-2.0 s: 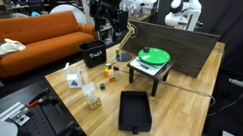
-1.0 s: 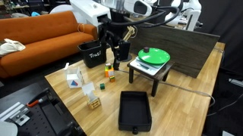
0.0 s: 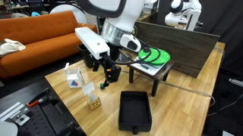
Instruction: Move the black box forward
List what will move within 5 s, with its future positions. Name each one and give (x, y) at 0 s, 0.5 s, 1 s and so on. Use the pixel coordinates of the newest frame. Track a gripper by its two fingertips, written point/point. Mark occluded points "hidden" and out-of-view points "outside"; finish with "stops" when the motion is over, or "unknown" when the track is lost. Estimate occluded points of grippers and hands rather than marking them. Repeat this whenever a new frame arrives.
gripper: (105, 85)/(95, 71) (107, 85)/(96, 71) (111, 85)/(103, 72) (117, 87)/(109, 74) (117, 87)/(110, 74) (119, 98)/(112, 84) (120, 101)/(114, 88) (121, 102)/(116, 90) (126, 105)/(119, 91) (125, 108)/(119, 94) (121, 111)/(114, 95)

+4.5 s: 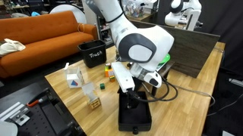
black box with knob: (135, 111) (133, 111) (133, 111) (133, 110) (133, 110) (133, 110) (133, 110) (133, 110) (133, 110) (135, 110) (138, 116)
gripper: (126, 108)/(119, 94) (121, 110)/(114, 95) (124, 113)/(117, 97) (124, 111)/(116, 95) (120, 103)/(111, 88) (120, 95)/(111, 82) (121, 96)/(111, 84) (121, 98)/(112, 86) (120, 97)/(114, 88) (119, 95)/(118, 93) (122, 102)/(121, 102)

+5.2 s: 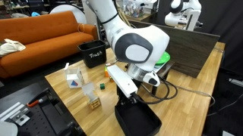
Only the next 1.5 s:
black box with knob: (138, 120) (129, 125) (123, 125) (121, 125)
gripper: (119, 106)/(119, 105) (108, 111)/(108, 110) (102, 114)/(101, 113) (104, 114)/(99, 109)

